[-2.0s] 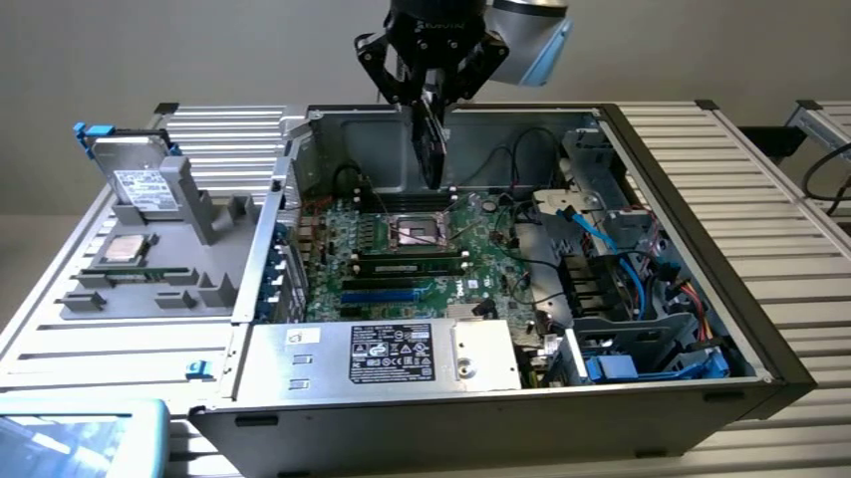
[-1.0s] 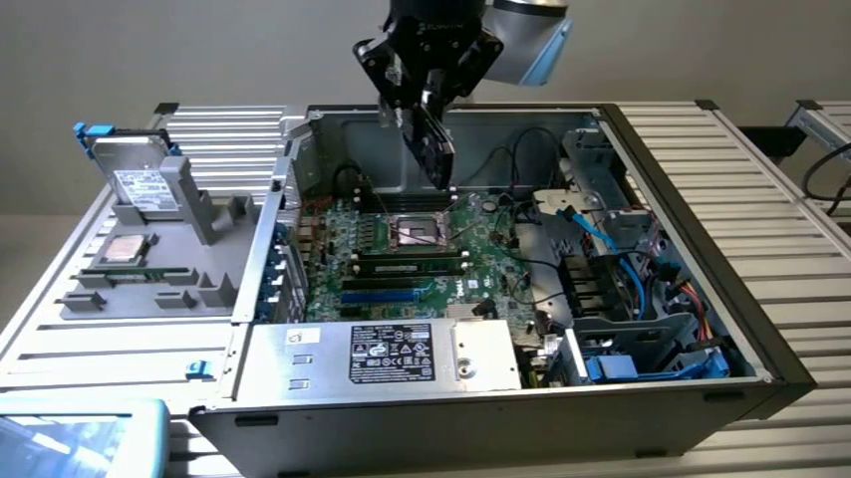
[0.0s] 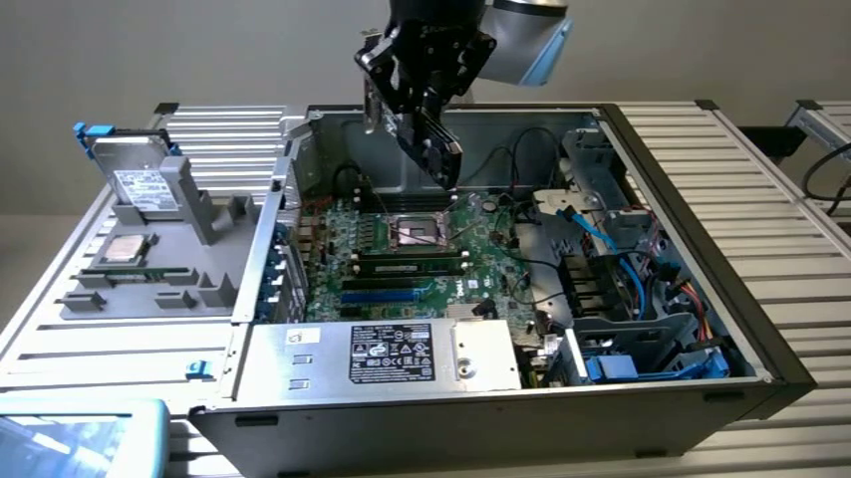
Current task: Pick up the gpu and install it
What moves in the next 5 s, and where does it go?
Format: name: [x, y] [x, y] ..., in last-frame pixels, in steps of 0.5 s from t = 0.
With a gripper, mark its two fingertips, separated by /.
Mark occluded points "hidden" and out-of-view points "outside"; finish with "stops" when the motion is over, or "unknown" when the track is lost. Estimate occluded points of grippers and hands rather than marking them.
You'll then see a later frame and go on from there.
gripper: [425, 132]/[410, 137] [423, 134]/[409, 139] [422, 135]/[409, 141] [421, 136]/[409, 143] [420, 137]/[409, 145] [420, 138]/[411, 147] [420, 139]/[413, 148] [422, 140]/[416, 150] [424, 142]/[420, 152] [427, 144]/[424, 154] [429, 146]/[428, 156]

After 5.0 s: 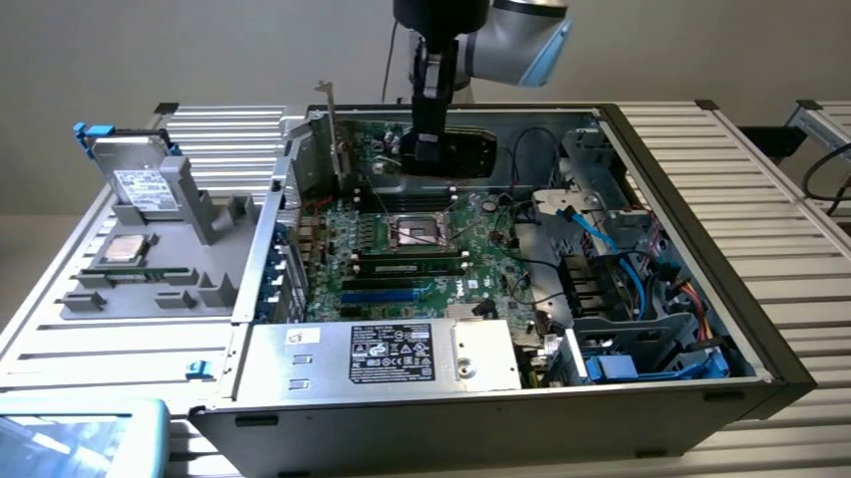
graphics card: [412, 147] [414, 151] [415, 154] [416, 158] [415, 160] [413, 163] [410, 169] [407, 177] [404, 183] [401, 187] [399, 190]
gripper: [429, 146]/[428, 156] [432, 148]/[431, 159] [432, 152]/[433, 162] [432, 156]/[433, 166] [431, 156]/[432, 166] [428, 158]/[429, 168] [424, 161]/[425, 172] [423, 172]/[424, 183] [419, 178]/[420, 190] [417, 181]/[417, 193] [415, 185]/[415, 196]

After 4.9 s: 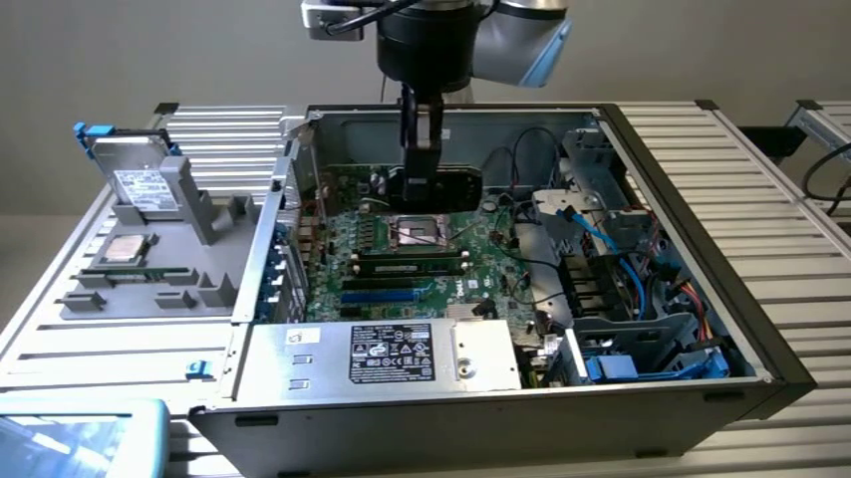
graphics card: [399, 189] [398, 195] [398, 202] [397, 208] [395, 215] [394, 222] [389, 228] [387, 235] [385, 242] [383, 249] [379, 255]
gripper: [415, 184]/[416, 196] [414, 187]/[414, 199] [414, 195]/[415, 207] [414, 206]/[415, 218] [414, 213]/[414, 225] [410, 218]/[410, 230] [406, 223]/[406, 235] [405, 230]/[405, 242] [404, 236]/[404, 248] [400, 242]/[400, 255] [397, 249]/[397, 261]

